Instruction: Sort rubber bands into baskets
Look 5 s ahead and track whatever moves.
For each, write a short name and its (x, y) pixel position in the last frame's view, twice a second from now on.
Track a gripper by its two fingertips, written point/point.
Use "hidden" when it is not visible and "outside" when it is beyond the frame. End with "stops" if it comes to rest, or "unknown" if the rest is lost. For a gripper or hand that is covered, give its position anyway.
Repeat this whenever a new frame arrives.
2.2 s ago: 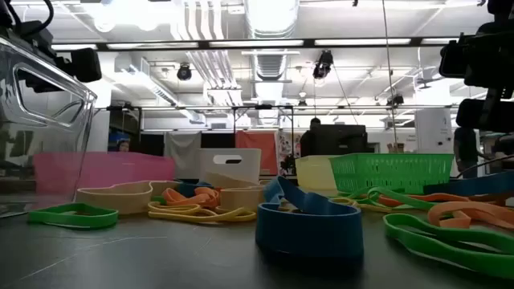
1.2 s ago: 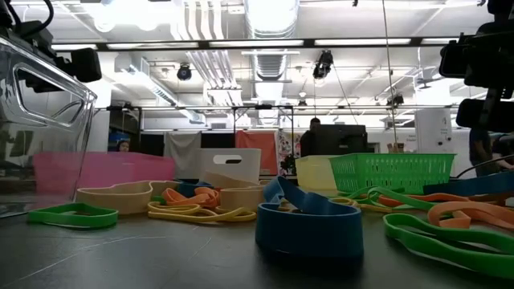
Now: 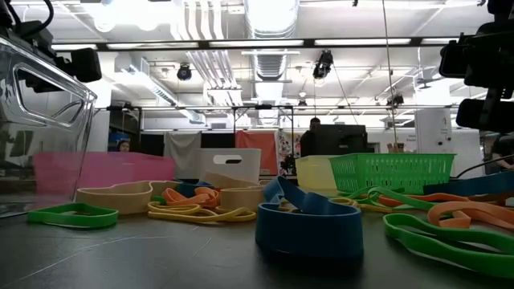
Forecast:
left gripper: (63, 85)/(39, 87) (63, 85)/(39, 87) (63, 85)/(39, 87) (63, 85)/(39, 87) (63, 85)/(39, 87) (63, 85)/(39, 87) (63, 85)/(39, 87) (63, 85)/(39, 87) (124, 41)/(120, 44) (143, 27)/(142, 30) (151, 21)/(151, 24)
right gripper: (487, 124)/(509, 127) (487, 124)/(509, 127) (487, 124)/(509, 127) (487, 124)/(509, 127) (487, 124)/(509, 127) (485, 118)/(506, 120) (483, 111)/(502, 112) (480, 103)/(498, 104) (479, 105)/(497, 107) (455, 87)/(468, 90) (425, 64)/(432, 69)

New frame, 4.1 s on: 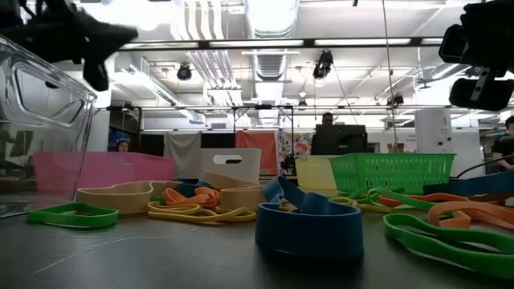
left gripper: (137, 32)/(136, 35) (145, 26)/(144, 29) (153, 20)/(152, 23) (161, 14)/(161, 17) (178, 18)/(177, 22) (194, 22)/(194, 27) (209, 41)/(208, 45) (199, 45)/(197, 48) stops
right gripper: (479, 105)/(496, 108) (449, 82)/(461, 86) (419, 60)/(425, 64) (389, 37)/(390, 43) (363, 39)/(364, 43) (337, 40)/(339, 44) (313, 52)/(316, 56) (270, 101)/(274, 105) (237, 147)/(244, 151) (232, 179)/(240, 183) (233, 181)/(237, 185)

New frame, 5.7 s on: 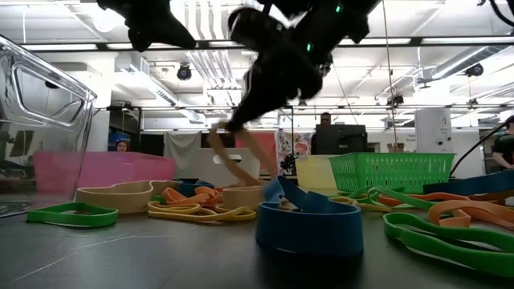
tan rubber band: (243, 156) (267, 92) (290, 36) (281, 35) (298, 55) (327, 119) (328, 136) hidden hidden hidden hidden
left gripper: (196, 43)/(194, 47) (199, 40)/(198, 44) (212, 10)/(210, 14) (226, 7)/(225, 13) (226, 8)/(226, 17) (226, 10)/(226, 20) (226, 10)/(226, 20) (227, 15)/(226, 25) (224, 35)/(223, 44) (207, 88)/(203, 90) (210, 138)/(201, 140)
right gripper: (226, 128)/(231, 132) (248, 44)/(251, 49) (279, 0)/(281, 0) (273, 0)/(275, 0) (289, 30)/(292, 31) (309, 89)/(314, 91) (313, 111)/(323, 113) (309, 96)/(322, 102) (308, 53)/(312, 65) (338, 2)/(333, 18) (349, 12)/(341, 34)

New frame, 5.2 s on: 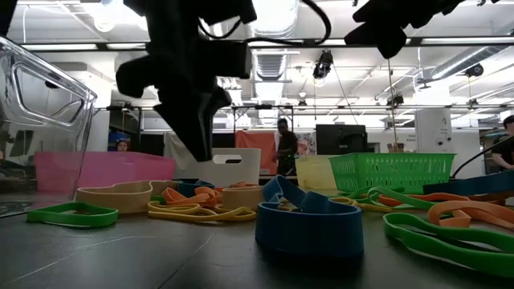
dark blue rubber band: (194, 189) (194, 189) (191, 189) (202, 174) (176, 134) (97, 55) hidden hidden hidden hidden hidden
left gripper: (210, 158)/(201, 161) (202, 191)/(191, 189) (195, 195)/(190, 194) (212, 166)/(208, 166) (222, 149)/(219, 149) outside outside outside outside outside outside
right gripper: (353, 17)/(345, 40) (353, 14)/(343, 41) (354, 16)/(344, 43) (355, 20)/(344, 47) (355, 22)/(344, 49) (354, 22)/(344, 49) (354, 23)/(344, 50) (355, 25)/(345, 51) (356, 27)/(345, 52) stops

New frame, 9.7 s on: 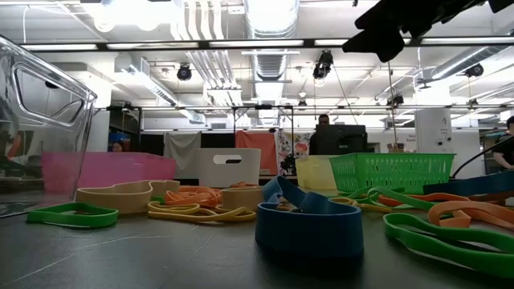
tan rubber band: (249, 199) (249, 199) (249, 199) (249, 199) (249, 199) (249, 199) (249, 199) (249, 199) (249, 199) (259, 166) (280, 119)
left gripper: outside outside outside (50, 14)/(47, 15) outside (175, 50)/(173, 54) (169, 58)/(167, 62) (169, 60)/(166, 64) (169, 61)/(166, 65) (169, 62)/(167, 66) (172, 58)/(169, 63)
right gripper: (354, 23)/(342, 48) (354, 22)/(341, 47) (353, 21)/(341, 46) (350, 19)/(339, 44) (329, 20)/(325, 42) (283, 59)/(287, 70) (259, 137)/(265, 142) (260, 167)/(265, 171) (264, 190)/(269, 193) (258, 138)/(263, 141) (278, 90)/(282, 92)

